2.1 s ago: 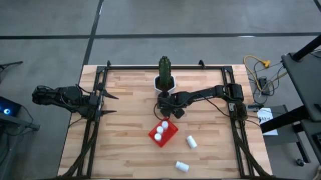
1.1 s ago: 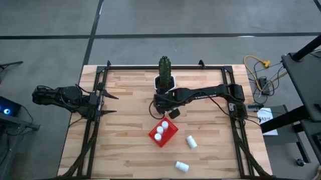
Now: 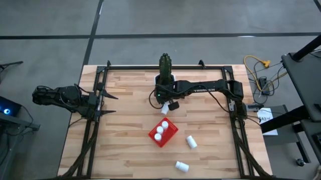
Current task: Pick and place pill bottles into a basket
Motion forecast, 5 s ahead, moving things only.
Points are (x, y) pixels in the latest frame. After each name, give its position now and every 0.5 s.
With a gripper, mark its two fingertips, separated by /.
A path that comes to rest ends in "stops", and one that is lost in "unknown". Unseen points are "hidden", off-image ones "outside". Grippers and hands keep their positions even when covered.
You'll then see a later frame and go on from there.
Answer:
robot's right gripper: (166, 94)/(166, 94) (166, 91)/(166, 91) (167, 89)/(167, 89) (166, 98)/(166, 98) (163, 111)/(163, 111) (165, 113)/(162, 107) (170, 115)/(163, 110) (170, 110)/(164, 105) (170, 110)/(164, 106) (169, 111)/(164, 107) (169, 108)/(165, 106)

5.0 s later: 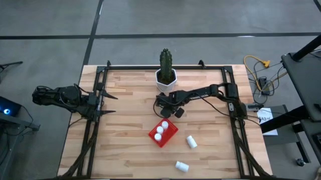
robot's left gripper: (121, 101)/(119, 112) (123, 102)/(121, 112) (129, 100)/(127, 111) (139, 99)/(137, 107) (141, 99)/(138, 105) (144, 106)/(141, 111) (147, 109)/(144, 113) (148, 112)/(146, 116) (150, 115)/(147, 118) stops
robot's right gripper: (169, 108)/(165, 106) (164, 103)/(161, 100) (158, 102)/(156, 98) (157, 108)/(155, 104) (159, 110)/(157, 106) (158, 113)/(156, 109) (154, 114)/(152, 109) (153, 114)/(151, 109) (153, 115)/(151, 110) stops

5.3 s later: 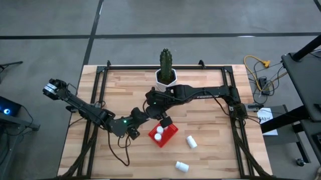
white pill bottle: (152, 115) (152, 115) (152, 115) (150, 112) (149, 113) (152, 121) (155, 129) (158, 137) (159, 138) (160, 135) (163, 132)
robot's left gripper: (152, 115)/(149, 118) (151, 116)/(150, 118) (151, 115)/(150, 118) (148, 113)/(147, 116) (143, 112)/(142, 117) (148, 119)/(147, 124) (154, 124)/(152, 129) (161, 135)/(157, 140) (163, 137)/(160, 141) (163, 135)/(159, 139) (166, 128)/(163, 133)
robot's right gripper: (152, 117)/(150, 113) (152, 117)/(150, 113) (151, 118)/(148, 109) (154, 118)/(151, 107) (168, 107)/(166, 96) (179, 81)/(183, 69) (181, 82)/(184, 70) (182, 82)/(186, 70) stops

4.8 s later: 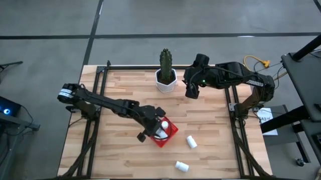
white pill bottle: (161, 133) (168, 129) (166, 131) (168, 131) (168, 128) (168, 127) (169, 126) (171, 123) stops
robot's left gripper: (164, 131)/(161, 136) (169, 127)/(166, 131) (169, 129)/(165, 133) (171, 128)/(168, 132) (171, 125)/(167, 129) (171, 123)/(168, 127) (171, 123)/(168, 127) (175, 121)/(172, 126) (172, 117)/(169, 121) stops
robot's right gripper: (183, 80)/(186, 69) (183, 80)/(186, 69) (183, 81)/(186, 70) (183, 81)/(187, 71) (183, 81)/(187, 70) (183, 81)/(187, 70) (184, 80)/(187, 69) (184, 79)/(187, 68) (197, 64)/(203, 53) (211, 87)/(211, 75) (214, 111)/(210, 100)

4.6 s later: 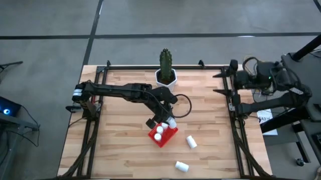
white pill bottle: (171, 122) (171, 121) (174, 119) hidden hidden hidden hidden (171, 130) stops
robot's left gripper: (173, 118)/(170, 123) (173, 117)/(170, 122) (177, 117)/(174, 121) (175, 122)/(171, 125) (174, 124)/(171, 128) (174, 126)/(171, 129) (174, 127)/(170, 130) (176, 125)/(170, 131) (176, 126)/(170, 133) (163, 118)/(157, 127) (139, 112)/(136, 121)
robot's right gripper: (212, 90)/(211, 78) (214, 112)/(210, 102) (217, 106)/(215, 95) (217, 106)/(215, 94) (217, 106)/(215, 95) (217, 106)/(215, 95) (218, 106)/(215, 95) (218, 106)/(215, 95) (218, 107)/(215, 95) (217, 106)/(214, 95) (208, 110)/(205, 98)

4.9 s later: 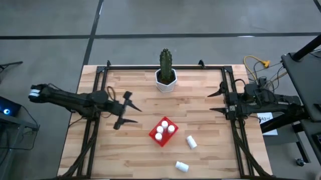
robot's left gripper: (142, 111)/(139, 121) (134, 114)/(131, 123) stops
robot's right gripper: (209, 109)/(207, 98) (203, 114)/(200, 103) (202, 115)/(199, 105) (202, 117)/(198, 107) (200, 112)/(197, 103) (201, 111)/(197, 102) (198, 107)/(195, 98) (190, 117)/(189, 109) (189, 132)/(191, 126) (191, 139)/(197, 133) (188, 146)/(193, 140)

